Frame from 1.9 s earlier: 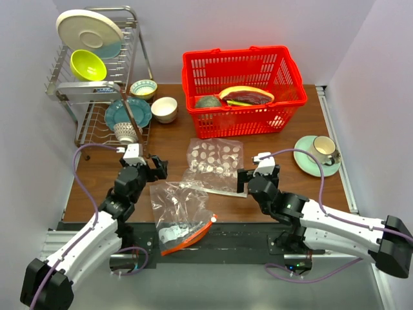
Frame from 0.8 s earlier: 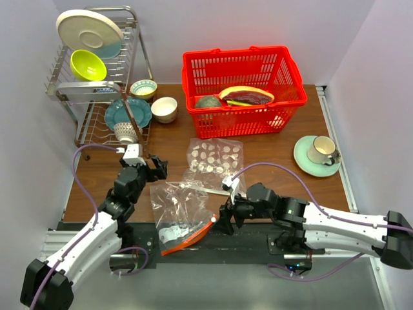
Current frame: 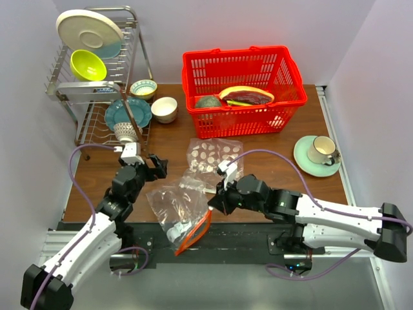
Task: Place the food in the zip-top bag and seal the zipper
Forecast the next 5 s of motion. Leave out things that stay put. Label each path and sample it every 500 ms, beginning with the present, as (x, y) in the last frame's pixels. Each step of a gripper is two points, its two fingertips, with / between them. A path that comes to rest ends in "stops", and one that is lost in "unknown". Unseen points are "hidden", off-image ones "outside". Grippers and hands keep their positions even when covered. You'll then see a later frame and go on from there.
clear bag with orange zipper: (180, 214) (204, 159) (207, 149) (211, 154) (215, 160) (216, 164) (196, 165) (175, 165) (182, 158) (187, 154) (184, 154)
robot's left gripper: (146, 161)/(166, 160) (186, 149)/(201, 158) (201, 166)/(219, 182) (197, 174)/(197, 174) (196, 168)/(196, 168) (206, 169)/(206, 169) (195, 168)/(195, 168) (187, 169)/(187, 169) (184, 156)/(184, 156) (193, 150)/(193, 150) (185, 150)/(185, 150)
robot's right gripper: (209, 202)/(209, 202) (213, 160)/(213, 160) (214, 147)/(214, 147) (213, 146)/(213, 146) (220, 173)/(237, 166) (214, 179)/(224, 174) (195, 172)/(201, 169) (182, 175)/(189, 170) (198, 170)/(212, 165) (207, 141)/(223, 132) (200, 83)/(223, 81)

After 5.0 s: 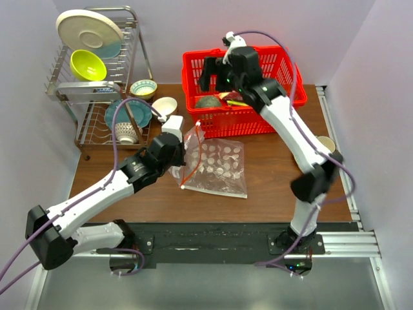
clear bag with orange zipper: (184, 154) (181, 151) (178, 151) (177, 150) stops
robot's left gripper: (184, 151)/(184, 151) (179, 149)/(179, 149) (173, 150)/(173, 150) (171, 150)/(171, 150) stops
robot's right gripper: (200, 81)/(223, 80) (203, 102)/(222, 104) (202, 95)/(219, 98) (215, 98)/(225, 100) (233, 99)/(248, 101) (230, 109)/(241, 111) (224, 112)/(234, 114) (230, 115)/(231, 115) (233, 114)/(233, 114) (227, 103)/(234, 105) (227, 102)/(235, 104)

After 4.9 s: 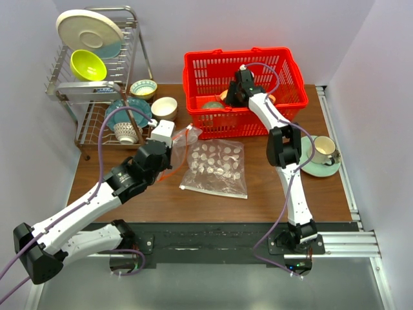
clear bag with white dots: (215, 168) (215, 168) (215, 171) (215, 177) stops
green melon with stem: (212, 114) (212, 114) (211, 116) (209, 121) (208, 123) (208, 123) (209, 122) (210, 123) (213, 110) (230, 98) (225, 142)
red plastic basket: (243, 93) (243, 93) (243, 96) (243, 101) stops
dark red meat slice with yellow rind: (248, 98) (248, 98) (249, 102) (249, 107) stops
thin green chili pepper: (243, 106) (243, 106) (243, 110) (244, 115) stops
robot's right gripper: (227, 103)/(236, 105) (231, 106)/(239, 107) (233, 124)/(243, 124) (226, 128)/(236, 127) (225, 108)/(236, 109) (224, 117)/(232, 118) (231, 118)/(234, 118) (234, 117)/(234, 117) (231, 79)/(231, 79) (238, 55)/(239, 55) (241, 94)/(241, 94)

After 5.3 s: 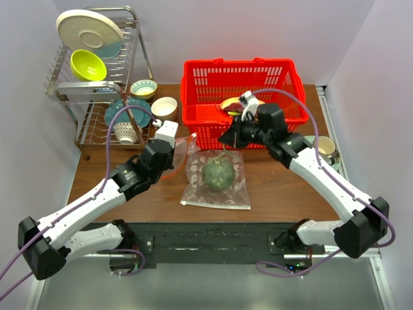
clear bag with orange zipper: (176, 154) (176, 154) (176, 154) (176, 154) (176, 154) (176, 154) (176, 154) (177, 156) (180, 161) (179, 163) (170, 159)
clear bag with white dots: (216, 180) (210, 185) (210, 185) (210, 185) (210, 185) (210, 185) (205, 185) stops
green melon with stem: (218, 174) (216, 185) (223, 191) (225, 195) (225, 195) (223, 195) (211, 185) (206, 182) (201, 174) (203, 170) (206, 161)
robot's left gripper: (169, 150)/(169, 150) (168, 150)/(168, 150) (168, 150)/(168, 150) (168, 150)/(168, 150) (168, 150)/(168, 150) (168, 150)/(168, 150) (168, 150)/(168, 150) (171, 153)/(171, 153) (185, 158)/(185, 158) (191, 156)/(191, 156) (201, 169)/(201, 169)
robot's right gripper: (220, 138)/(221, 138) (229, 159)/(243, 158) (240, 164)/(257, 162) (244, 178)/(259, 174) (246, 175)/(261, 170) (241, 188)/(254, 181) (233, 188)/(233, 187) (224, 182)/(224, 182) (219, 174)/(220, 174) (221, 170)/(221, 170) (218, 165)/(219, 165)

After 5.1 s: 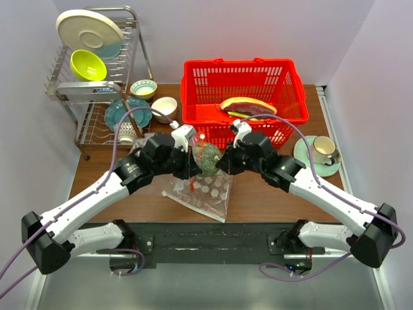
clear bag with orange zipper: (169, 159) (177, 175) (184, 173) (180, 166) (180, 164) (180, 162) (175, 157) (168, 152) (172, 159) (172, 165) (172, 164)
green melon with stem: (206, 160) (220, 166) (224, 171) (215, 173) (216, 174) stops
robot's left gripper: (201, 171)/(201, 171) (206, 172)/(206, 172) (198, 173)/(198, 173) (191, 162)/(191, 162) (190, 162)/(190, 162) (191, 160)/(191, 160) (188, 155)/(188, 155) (165, 144)/(165, 144) (162, 152)/(162, 152) (173, 156)/(173, 156) (174, 157)/(174, 157)
robot's right gripper: (218, 165)/(218, 165) (242, 163)/(242, 163) (236, 180)/(237, 180) (223, 170)/(234, 168) (211, 154)/(211, 154) (195, 154)/(195, 154) (183, 160)/(201, 160) (182, 153)/(201, 154) (188, 155)/(208, 154) (205, 165)/(226, 160) (228, 179)/(241, 177)

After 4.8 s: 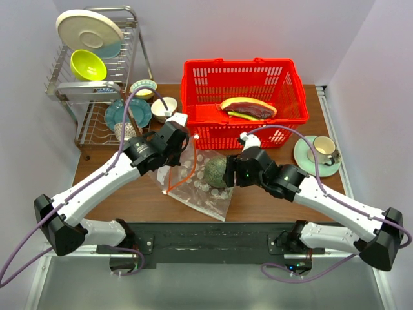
clear bag with orange zipper: (172, 164) (172, 164) (172, 164) (172, 164) (172, 163) (172, 157) (171, 151) (173, 146) (181, 145) (188, 145) (194, 152)
green melon with stem: (219, 172) (219, 172) (219, 172) (217, 171) (211, 166) (206, 164) (201, 163) (197, 162) (197, 156) (198, 152) (201, 149)
robot's left gripper: (174, 156)/(174, 156) (175, 157)/(175, 157) (175, 158)/(175, 158) (175, 158)/(175, 158) (175, 156)/(175, 156) (177, 153)/(177, 153) (187, 149)/(187, 149) (203, 161)/(203, 161) (213, 174)/(213, 174) (210, 170)/(210, 170) (219, 171)/(219, 171)
robot's right gripper: (224, 177)/(239, 174) (233, 181)/(243, 180) (229, 180)/(238, 179) (231, 182)/(231, 182) (227, 172)/(227, 172) (213, 167)/(213, 167) (211, 170)/(211, 170) (212, 170)/(212, 170) (213, 165)/(213, 165) (211, 159)/(211, 159) (209, 156)/(210, 156)

